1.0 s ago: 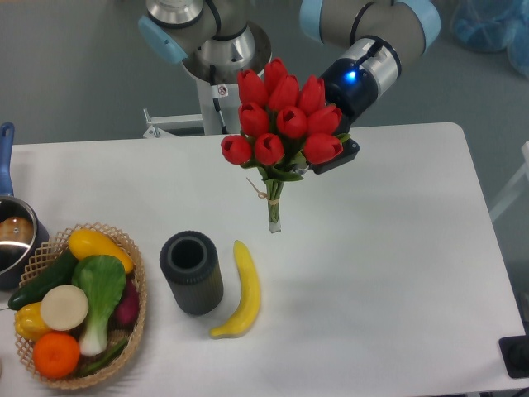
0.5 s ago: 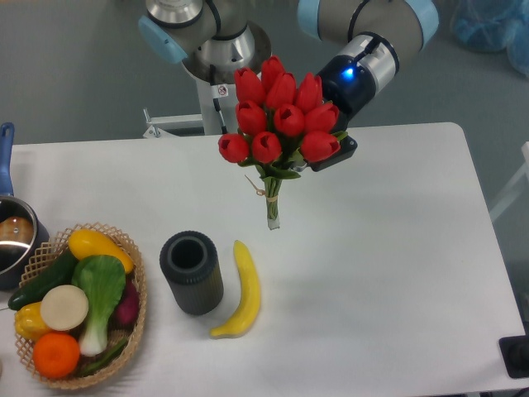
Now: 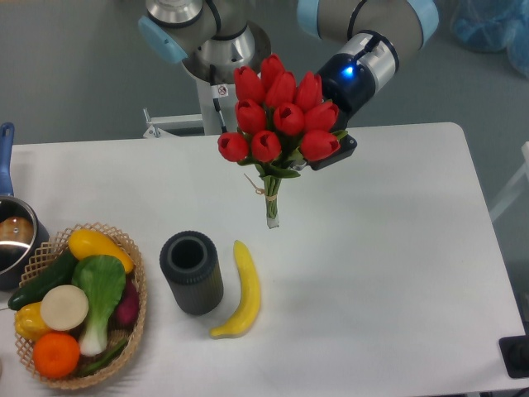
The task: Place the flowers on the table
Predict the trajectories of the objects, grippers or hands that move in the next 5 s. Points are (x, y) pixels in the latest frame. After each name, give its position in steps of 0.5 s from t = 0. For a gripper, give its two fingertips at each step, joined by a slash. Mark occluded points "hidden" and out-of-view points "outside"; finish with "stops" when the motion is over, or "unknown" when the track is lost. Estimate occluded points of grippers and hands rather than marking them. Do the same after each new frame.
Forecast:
red tulip bouquet: (278, 127) (273, 132) (287, 167) (300, 201) (312, 222) (321, 233) (330, 243) (329, 260) (329, 275) (334, 280) (338, 286)
gripper: (279, 176)/(254, 155) (275, 179)/(250, 159) (292, 208)/(267, 192) (322, 229)/(298, 216) (341, 230)/(318, 220) (362, 223)/(340, 215) (352, 236)/(331, 227) (344, 251)/(325, 242) (346, 261)/(326, 253) (354, 268)/(322, 255) (369, 264)/(326, 248)

